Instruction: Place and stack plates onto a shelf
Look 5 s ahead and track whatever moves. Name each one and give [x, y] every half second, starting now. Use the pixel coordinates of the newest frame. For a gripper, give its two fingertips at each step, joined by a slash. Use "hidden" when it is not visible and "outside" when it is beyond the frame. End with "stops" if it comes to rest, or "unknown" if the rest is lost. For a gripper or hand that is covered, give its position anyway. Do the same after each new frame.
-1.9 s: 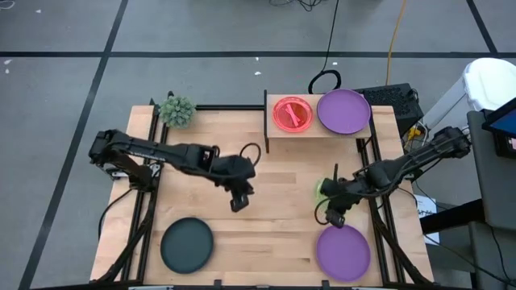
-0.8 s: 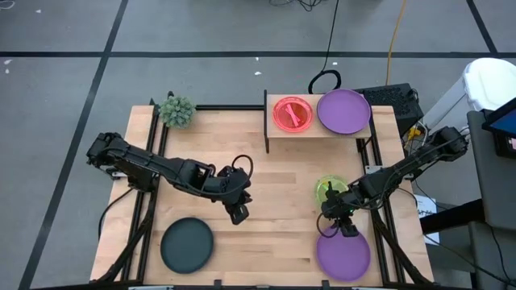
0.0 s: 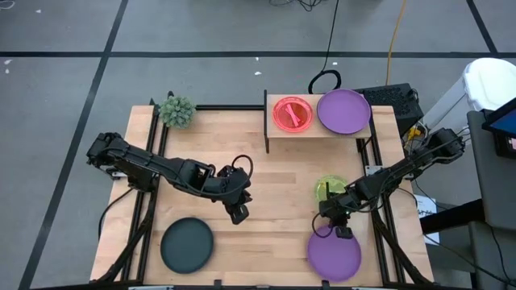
purple plate: [334, 253] [313, 246] [300, 229] [292, 197] [299, 164] [311, 136] [323, 108] [333, 102] [344, 102] stops
robot's left gripper: [250, 196]/[252, 200] [250, 195]/[252, 199] [250, 195]/[252, 199] [250, 195]/[252, 199] [251, 192]/[253, 195] [252, 185]/[254, 189] [253, 182]/[255, 185] stops
robot's right gripper: [329, 228]/[329, 228] [320, 223]/[320, 223] [316, 214]/[316, 214] [315, 187]/[315, 187] [321, 156]/[321, 156] [331, 129]/[331, 129] [348, 106]/[348, 106] [357, 103]/[357, 103] [369, 102]/[369, 102] [371, 108]/[371, 108] [366, 112]/[366, 112]

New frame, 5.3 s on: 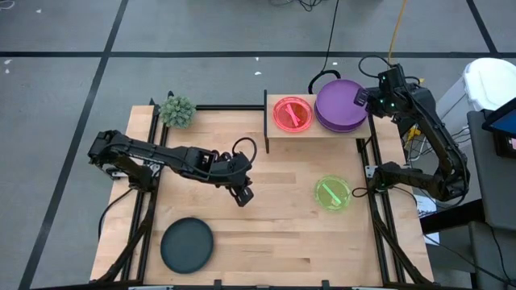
robot's left gripper: [250, 179]/[252, 183] [250, 179]/[252, 183] [250, 179]/[252, 183] [250, 183]/[252, 186] [249, 190]/[251, 193] [248, 195]/[249, 199] [246, 201]/[248, 204] stops
robot's right gripper: [366, 108]/[366, 108] [363, 113]/[364, 113] [366, 110]/[370, 112] [359, 120]/[364, 122] [356, 130]/[359, 132] [334, 135]/[337, 135] [317, 164]/[321, 163] [319, 189]/[323, 187] [317, 198]/[322, 196] [317, 201]/[322, 198] [319, 206]/[325, 203]

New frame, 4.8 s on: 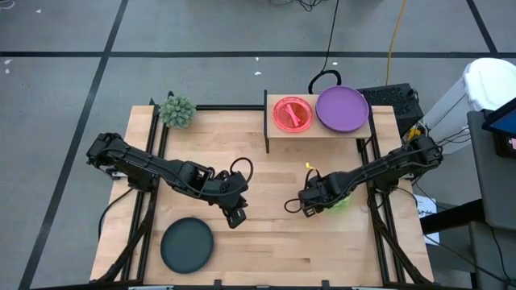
translucent green plate: [333, 193] [333, 193] [334, 194] [337, 195] [337, 195] [328, 194] [309, 198] [306, 199] stops
robot's left gripper: [246, 202]/[247, 205] [246, 202]/[247, 206] [246, 201]/[247, 205] [246, 200]/[248, 204] [247, 199]/[248, 203] [248, 197]/[250, 201] [266, 192]/[266, 196] [280, 194]/[280, 201] [290, 196]/[288, 205] [291, 201]/[288, 209] [291, 206]/[291, 207]
robot's right gripper: [318, 206]/[323, 204] [319, 206]/[324, 203] [320, 206]/[322, 204] [322, 207]/[322, 207] [321, 206]/[321, 206] [313, 203]/[313, 203] [304, 204]/[304, 204] stops

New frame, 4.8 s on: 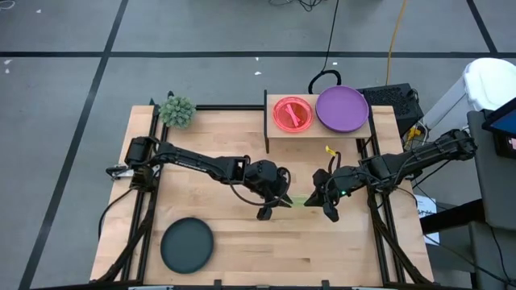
translucent green plate: [306, 201] [306, 201] [302, 203] [297, 201] [292, 188] [295, 165] [296, 133] [292, 122] [295, 118] [295, 109] [293, 106]
robot's left gripper: [292, 204]/[290, 208] [290, 206]/[290, 207] [290, 208]/[290, 208] [286, 208]/[286, 209] [276, 197]/[276, 197] [276, 181]/[276, 181] [280, 147]/[280, 148] [280, 135]/[280, 135] [287, 135]/[287, 136] [287, 123]/[287, 123] [284, 119]/[284, 119]
robot's right gripper: [304, 204]/[304, 204] [304, 206]/[304, 201] [310, 198]/[310, 190] [312, 186]/[314, 178] [314, 182]/[316, 177] [316, 180]/[316, 180] [312, 183]/[312, 183] stops

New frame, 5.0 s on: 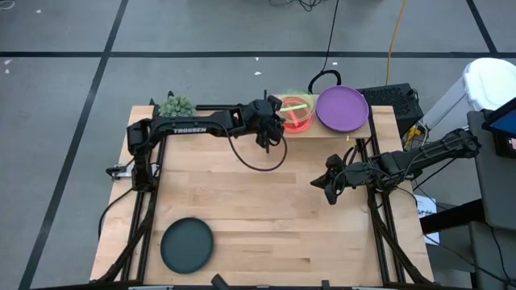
robot's left gripper: [284, 119]/[284, 119] [285, 122]/[285, 122] [287, 124]/[286, 127] [286, 124]/[286, 128] [262, 166]/[262, 170] [230, 213]/[231, 216] [217, 217]/[219, 223] [200, 219]/[201, 228] [195, 221]/[194, 230] [192, 214]/[191, 222] [193, 220]/[193, 220]
robot's right gripper: [311, 183]/[311, 183] [311, 183]/[311, 183] [311, 183]/[311, 183] [311, 183]/[311, 183] [310, 183]/[310, 183] [298, 195]/[298, 195] [299, 229]/[299, 229] [296, 230]/[296, 230] [294, 226]/[294, 226] [293, 225]/[293, 225] [292, 222]/[292, 222]

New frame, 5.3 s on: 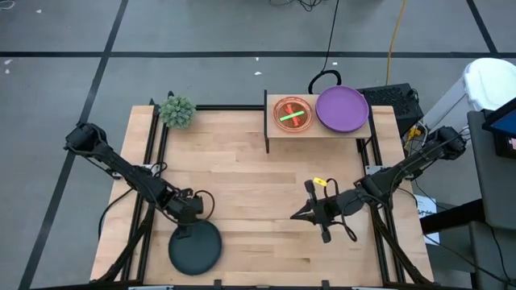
dark teal plate: [195, 246] [219, 238] [242, 209] [254, 185] [257, 183] [261, 195] [263, 201] [263, 203] [265, 202] [271, 199] [284, 193]
robot's left gripper: [196, 221]/[196, 221] [212, 214]/[212, 214] [229, 189]/[229, 189] [235, 172]/[236, 172] [236, 177]/[236, 177] [240, 194]/[240, 194] [239, 196]/[239, 196] [240, 195]/[241, 195] [240, 196]/[241, 195] [246, 186]/[251, 186] [248, 171]/[256, 171]
robot's right gripper: [290, 217]/[290, 217] [288, 210]/[288, 210] [298, 209]/[298, 209] [302, 199]/[302, 199] [300, 208]/[299, 204] [292, 221]/[286, 208] [287, 221]/[283, 215] [284, 220]/[283, 220] [284, 220]/[283, 218] [284, 220]/[284, 220] [297, 213]/[297, 213]

